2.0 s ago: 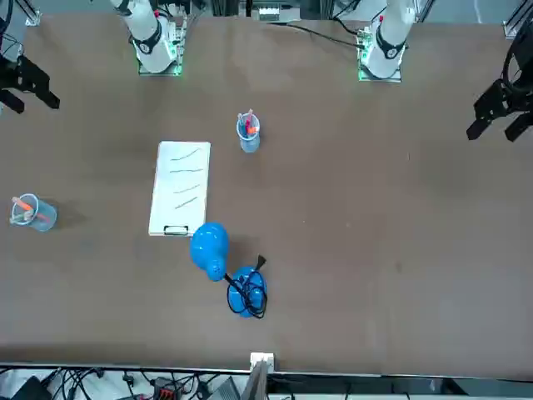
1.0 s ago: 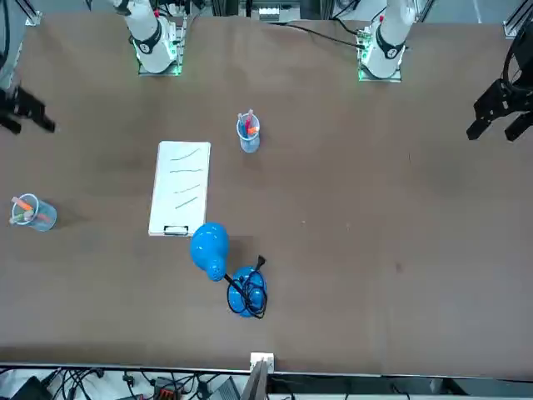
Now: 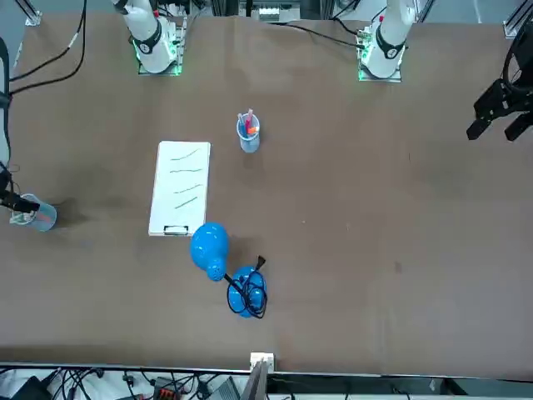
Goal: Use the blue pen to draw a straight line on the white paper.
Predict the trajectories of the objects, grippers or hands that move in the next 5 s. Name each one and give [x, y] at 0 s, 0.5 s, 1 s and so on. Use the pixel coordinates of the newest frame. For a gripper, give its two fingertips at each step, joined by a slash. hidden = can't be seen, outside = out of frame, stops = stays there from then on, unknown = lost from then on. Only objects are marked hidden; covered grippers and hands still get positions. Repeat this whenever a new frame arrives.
blue pen: [28, 219] [28, 219] [28, 219] [28, 219] [28, 219] [28, 217] [28, 216] [28, 214] [28, 212] [26, 210] [18, 205]
left gripper: [39, 208]/[16, 209] [43, 214]/[25, 218] [41, 217]/[27, 222] [41, 216]/[27, 222] [39, 216]/[26, 221] [35, 215]/[25, 220] [34, 214]/[27, 218] [34, 213]/[29, 217] [34, 212]/[31, 215] [33, 211]/[30, 214] [23, 206]/[21, 211]

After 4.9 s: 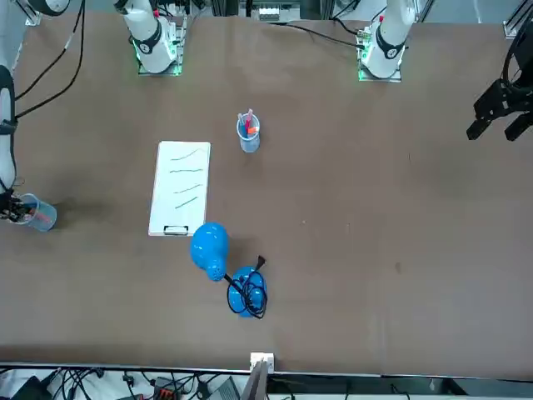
blue pen: [21, 207] [10, 202] [3, 195] [65, 181] [92, 177] [120, 172] [147, 168] [154, 171] [160, 174] [164, 174] [174, 170]
left gripper: [29, 208]/[27, 212] [4, 202]/[3, 208] outside [63, 179]/[61, 183] [93, 175]/[89, 179] [122, 170]/[117, 174] [152, 166]/[146, 169] [158, 169]/[152, 172] [164, 172]/[158, 174] [168, 172]/[162, 174] [178, 167]/[172, 170]

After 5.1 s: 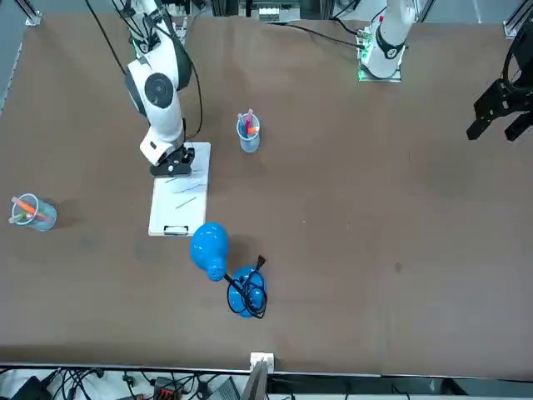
blue pen: [177, 168] [187, 164] [185, 158] [172, 151] [150, 146] [105, 148] [81, 151] [51, 164] [22, 190] [19, 200] [23, 204]
left gripper: [182, 166]/[175, 168] [191, 161]/[184, 164] [189, 155]/[182, 158] [176, 149]/[169, 152] [154, 145]/[146, 148] [109, 148]/[97, 151] [85, 150]/[76, 154] [58, 163]/[49, 168] [26, 189]/[19, 193] [22, 198]/[15, 202] [26, 201]/[19, 205]

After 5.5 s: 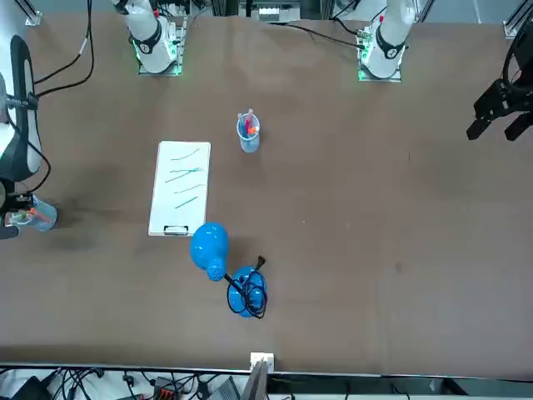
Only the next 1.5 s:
left gripper: [30, 204]/[23, 208] [33, 206]/[23, 211] [34, 208]/[17, 212] [29, 208]/[4, 208]

